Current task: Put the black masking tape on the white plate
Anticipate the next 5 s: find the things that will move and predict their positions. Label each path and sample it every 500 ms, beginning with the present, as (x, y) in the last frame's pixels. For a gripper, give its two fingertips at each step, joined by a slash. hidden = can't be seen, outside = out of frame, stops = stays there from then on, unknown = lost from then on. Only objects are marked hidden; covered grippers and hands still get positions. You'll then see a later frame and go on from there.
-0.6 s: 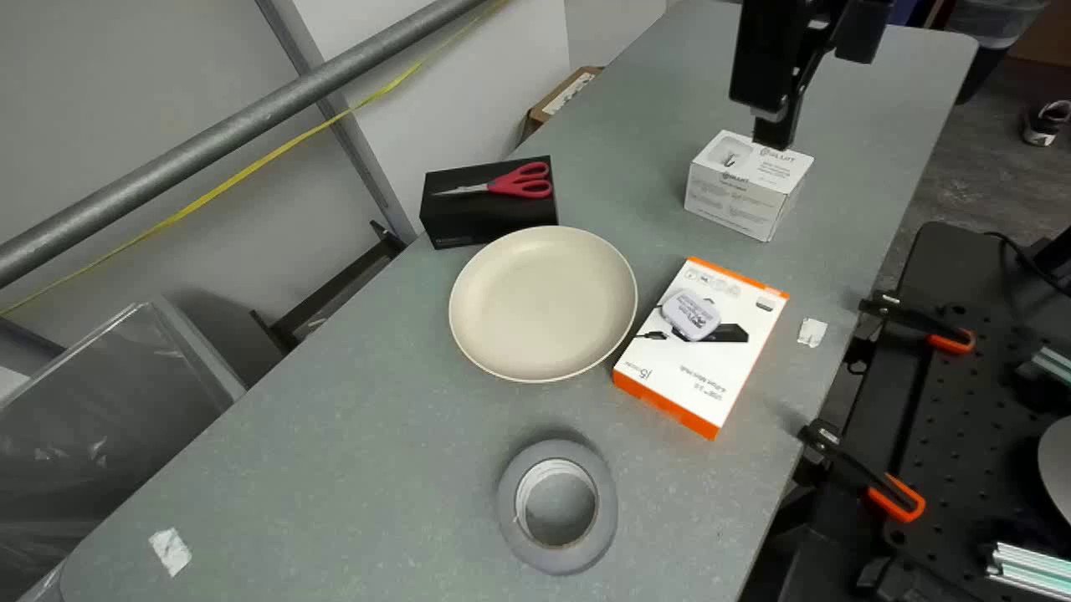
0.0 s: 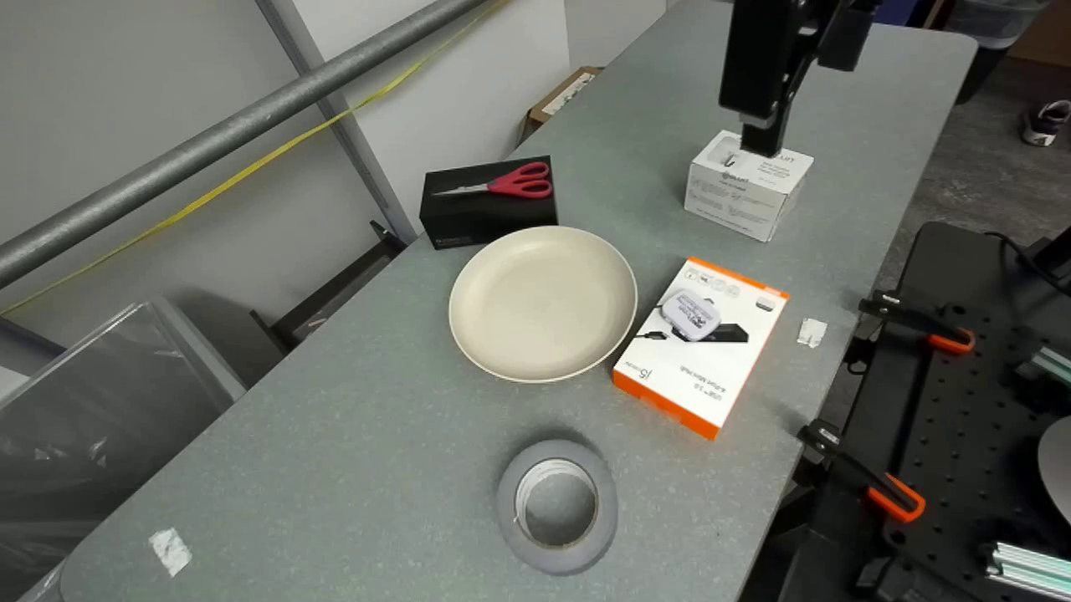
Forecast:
dark grey tape roll: (557, 505) (557, 505) (557, 505) (557, 505) (557, 505) (557, 505) (551, 499) (514, 439) (551, 299) (563, 302) (547, 301)
black robot gripper: (760, 154)/(837, 69) (694, 265)/(756, 175) (632, 369)/(681, 276) (589, 424)/(642, 336) (551, 475)/(607, 394) (547, 495)/(587, 431) (546, 472)/(560, 437) (508, 412)/(521, 382) (566, 276)/(579, 259) (581, 282)/(596, 265) (564, 286)/(585, 267)

